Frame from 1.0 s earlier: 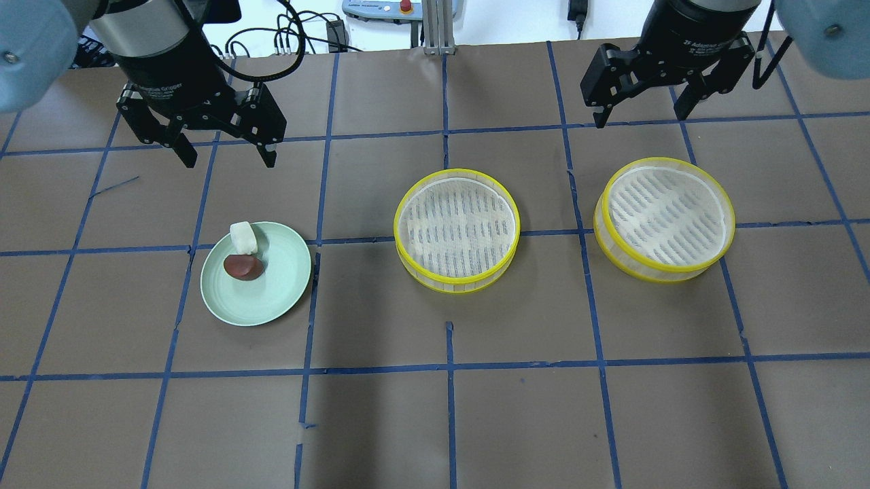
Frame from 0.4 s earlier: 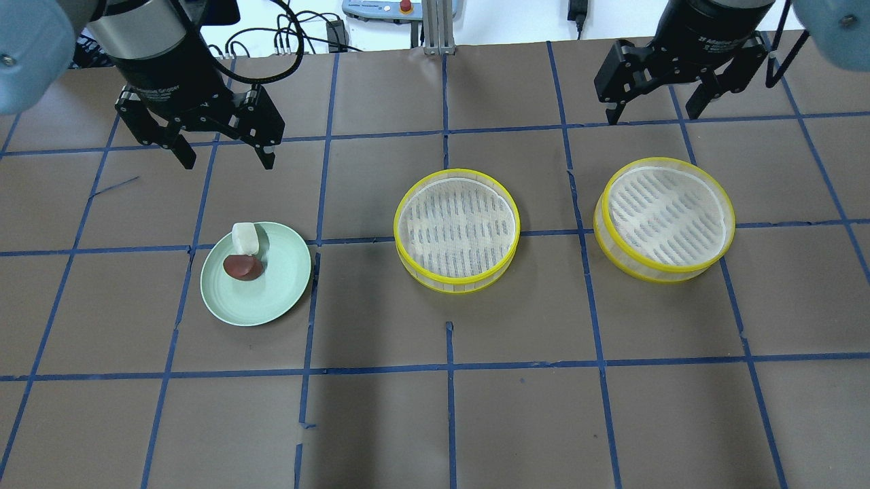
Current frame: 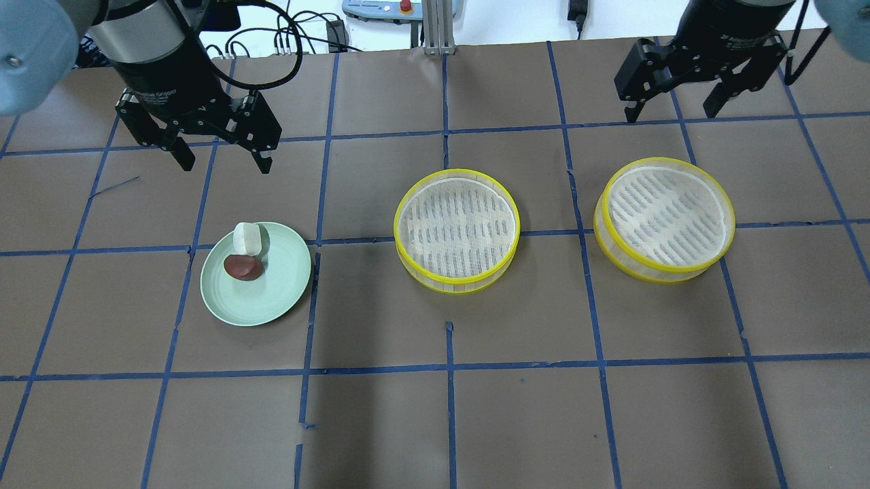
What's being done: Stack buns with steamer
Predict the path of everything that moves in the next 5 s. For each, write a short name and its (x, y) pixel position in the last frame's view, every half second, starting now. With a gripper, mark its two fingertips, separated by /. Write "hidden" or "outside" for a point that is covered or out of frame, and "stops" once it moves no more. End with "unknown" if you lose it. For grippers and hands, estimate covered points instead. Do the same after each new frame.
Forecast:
white bun: (247, 239) (247, 239) (245, 241) (257, 221) (319, 208) (417, 207) (437, 227) (436, 237) (434, 240) hidden hidden
yellow-rimmed steamer tray: (665, 219) (665, 219) (665, 219) (665, 219) (665, 219) (665, 219) (675, 206) (659, 191) (559, 181) (474, 193) (461, 198)
robot's left gripper: (204, 183)/(266, 187) (216, 218)/(266, 218) (226, 244)/(266, 244) (245, 233)/(252, 233) (317, 211)/(320, 210) (432, 211)/(438, 209) (418, 210)/(461, 195) (313, 210)/(363, 209) (238, 251)/(285, 256) (230, 265)/(272, 272) (239, 270)/(267, 276)
robot's right gripper: (671, 122)/(737, 118) (710, 146)/(767, 142) (716, 195)/(766, 193) (704, 222)/(748, 221) (703, 220)/(751, 218) (715, 221)/(732, 220) (732, 205)/(737, 205) (718, 186)/(723, 186) (607, 183)/(612, 184) (535, 205)/(540, 206) (522, 212)/(526, 213)

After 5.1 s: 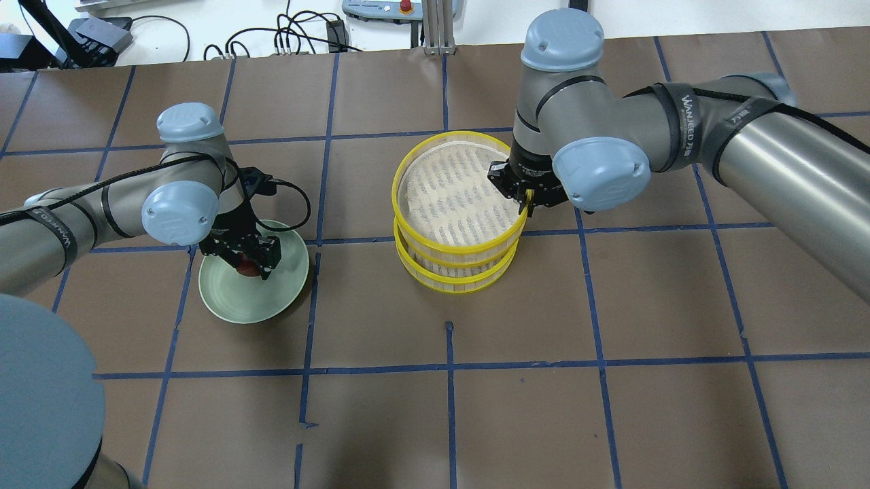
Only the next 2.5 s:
reddish-brown bun: (247, 264) (257, 233) (337, 198) (397, 185) (441, 182) (451, 175)
robot's left gripper: (243, 269)/(262, 272) (255, 243)/(263, 243) (345, 203)/(358, 198) (409, 187)/(420, 179) (391, 194)/(436, 162) (329, 177)/(386, 153)
robot's right gripper: (521, 214)/(526, 215) (519, 218)/(524, 219) (518, 220)/(523, 221) (515, 222)/(522, 224) (507, 211)/(540, 217) (556, 171)/(619, 177)

